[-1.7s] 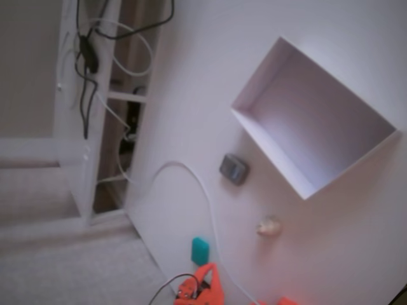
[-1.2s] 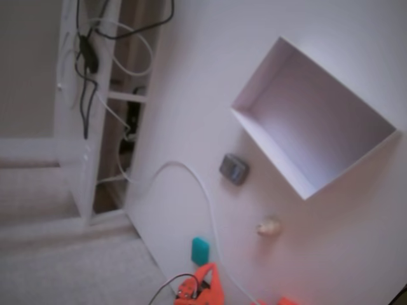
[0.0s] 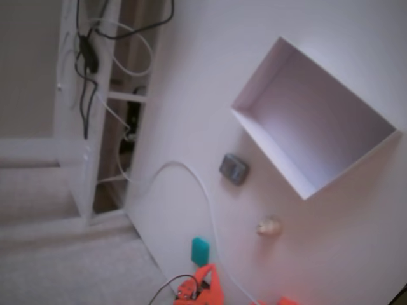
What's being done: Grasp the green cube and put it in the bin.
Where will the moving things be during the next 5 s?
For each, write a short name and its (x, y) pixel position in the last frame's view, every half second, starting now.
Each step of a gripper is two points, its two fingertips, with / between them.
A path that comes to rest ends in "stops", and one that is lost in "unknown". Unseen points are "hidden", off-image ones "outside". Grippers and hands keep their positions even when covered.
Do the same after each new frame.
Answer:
orange gripper: (214, 265)/(210, 265) (186, 266)/(153, 275) (158, 267)/(95, 284) (185, 270)/(129, 281) (207, 270)/(158, 277) (212, 262)/(167, 268) (217, 255)/(174, 259) (216, 252)/(175, 254) (215, 249)/(177, 249) (217, 250)/(187, 249) (217, 252)/(194, 249)

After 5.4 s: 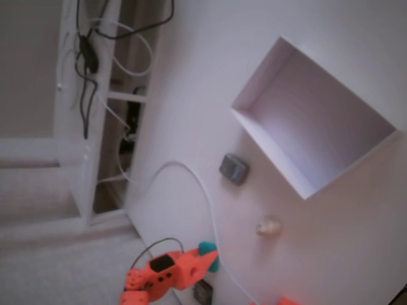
teal green block: (209, 257) (200, 249) (192, 241) (184, 233) (177, 209) (198, 169) (248, 130) (271, 126) (288, 122) (280, 147) (269, 173)
white open box: (309, 118) (309, 118) (309, 118) (309, 118) (309, 118) (309, 118) (309, 118) (306, 120) (297, 125) (295, 162) (298, 183)
orange gripper: (218, 252)/(199, 250) (209, 244)/(192, 243) (201, 237)/(185, 236) (193, 230)/(177, 229) (181, 203)/(166, 201) (200, 156)/(185, 150) (247, 105)/(213, 97) (267, 98)/(201, 92) (288, 100)/(221, 91) (285, 139)/(220, 105) (276, 169)/(214, 126)

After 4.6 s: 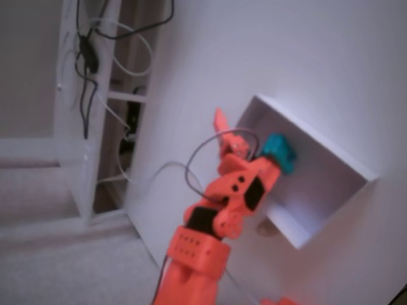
teal green block: (277, 154) (267, 178) (266, 193) (281, 191) (258, 173) stops
white open box: (294, 171) (299, 186) (301, 195) stops
orange gripper: (284, 149)/(218, 109) (274, 174)/(213, 131) (269, 189)/(211, 146) (272, 189)/(213, 150) (234, 166)/(170, 149) (195, 198)/(136, 200) (155, 229)/(103, 251) (176, 241)/(134, 251) (199, 246)/(179, 245) (203, 248)/(199, 248) (203, 248)/(199, 248)

